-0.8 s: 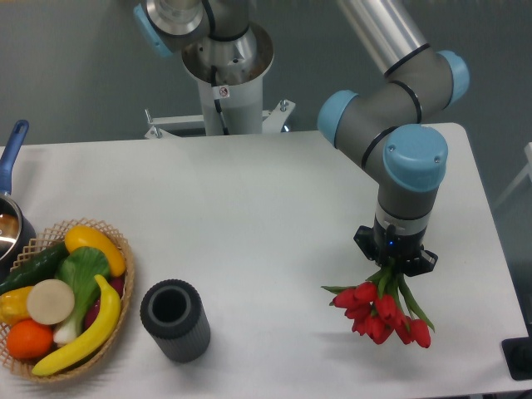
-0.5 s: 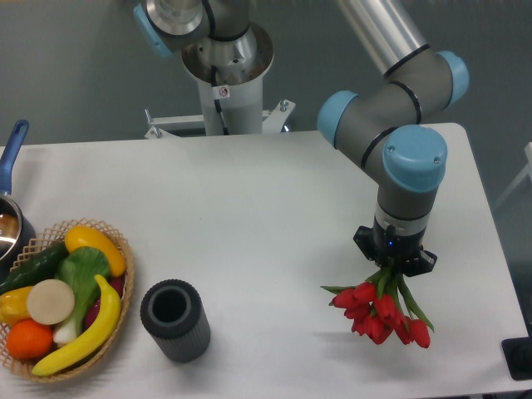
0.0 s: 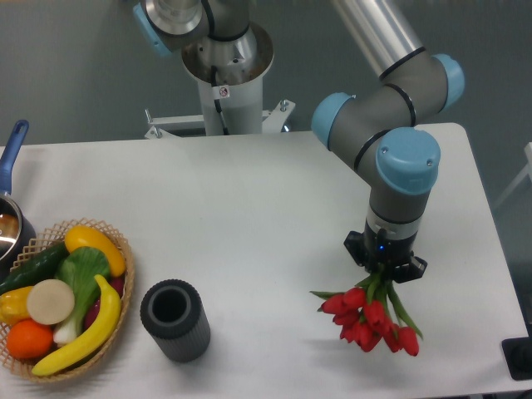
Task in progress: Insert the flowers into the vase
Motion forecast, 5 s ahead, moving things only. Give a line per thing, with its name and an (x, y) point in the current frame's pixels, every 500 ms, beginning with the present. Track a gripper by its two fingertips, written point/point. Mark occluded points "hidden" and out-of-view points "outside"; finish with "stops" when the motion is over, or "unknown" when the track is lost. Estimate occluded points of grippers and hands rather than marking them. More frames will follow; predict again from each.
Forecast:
red tulip bouquet: (371, 313) (325, 339) (292, 343) (244, 322) (179, 279) (129, 277) (112, 295) (109, 308) (114, 304) (118, 300) (124, 301)
gripper: (380, 280)/(378, 280) (327, 311)/(325, 310) (288, 337)/(284, 334) (255, 314)/(248, 309) (190, 275)/(181, 266) (149, 283)/(142, 273) (132, 300)/(124, 287) (133, 317)/(127, 305) (136, 312)/(130, 299) (143, 309)/(135, 291) (155, 319)/(140, 286)

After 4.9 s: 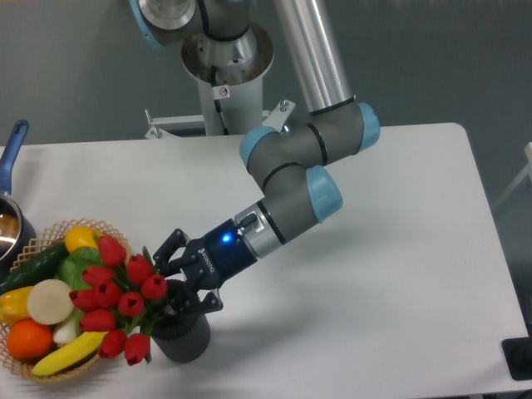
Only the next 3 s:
red tulip bouquet: (123, 301) (128, 303) (133, 305) (137, 304) (141, 286) (145, 268) (147, 259)
dark grey ribbed vase: (175, 321) (175, 321) (175, 321) (176, 319) (179, 304) (181, 289) (183, 280)
gripper: (152, 317)/(139, 289) (166, 319)/(150, 284) (200, 309)/(175, 267) (253, 297)/(218, 256) (334, 278)/(290, 245) (398, 271)/(352, 248) (418, 254)/(375, 234)

